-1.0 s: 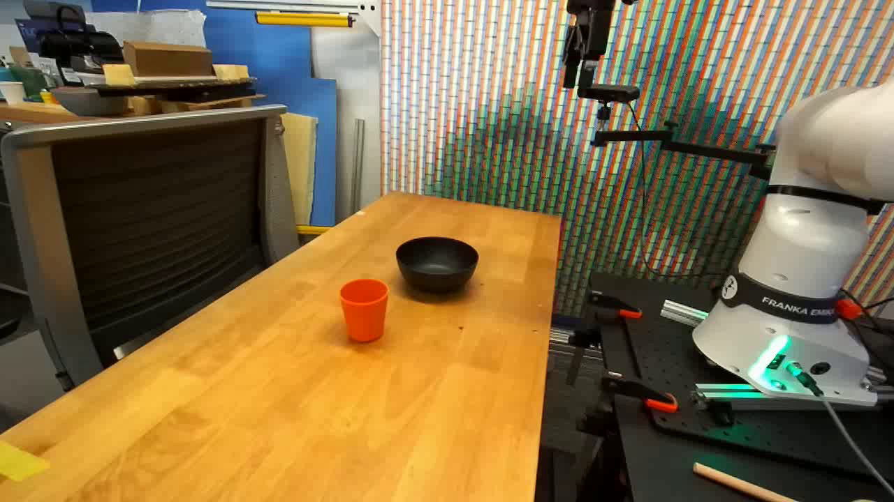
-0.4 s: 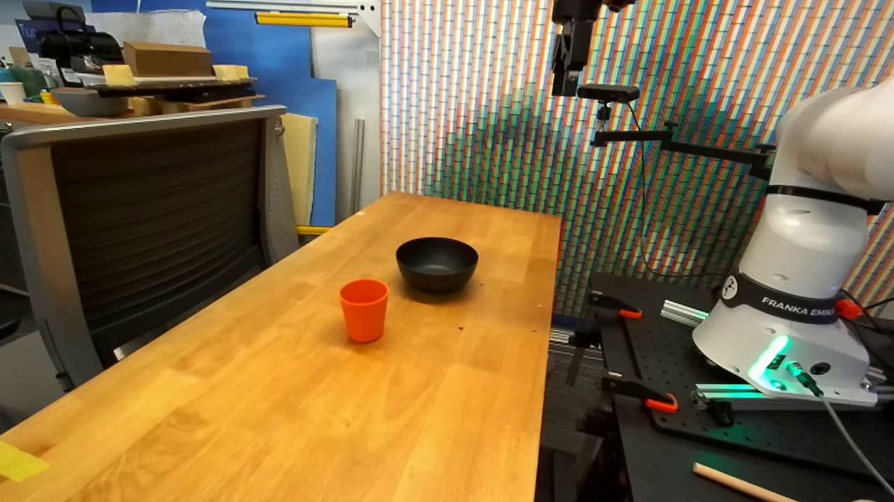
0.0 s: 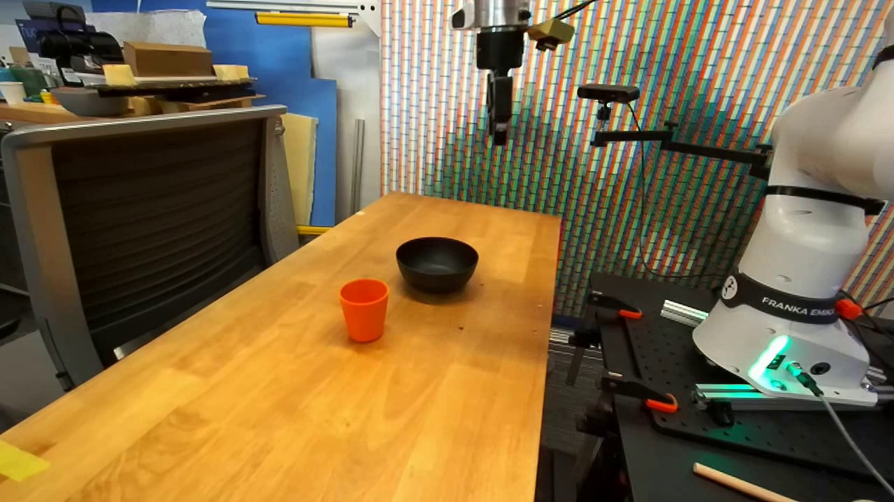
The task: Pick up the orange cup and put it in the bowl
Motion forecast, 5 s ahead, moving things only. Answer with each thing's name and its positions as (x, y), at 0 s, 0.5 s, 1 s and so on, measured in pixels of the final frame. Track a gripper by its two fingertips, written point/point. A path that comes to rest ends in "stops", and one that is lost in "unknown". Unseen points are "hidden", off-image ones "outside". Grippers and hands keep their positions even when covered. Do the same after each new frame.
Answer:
orange cup: (365, 310) (365, 310) (365, 310) (365, 310) (365, 310) (365, 307) (371, 273) (399, 205) (458, 222) (446, 245) (444, 257)
gripper: (494, 134)/(500, 145) (420, 182)/(423, 200) (379, 233)/(382, 255) (372, 258)/(374, 280) (370, 278)/(370, 296) (378, 296)/(378, 303) (368, 266)/(368, 267) (416, 190)/(415, 191) (466, 216)/(466, 217) (454, 238)/(454, 240) (446, 238)/(442, 246)

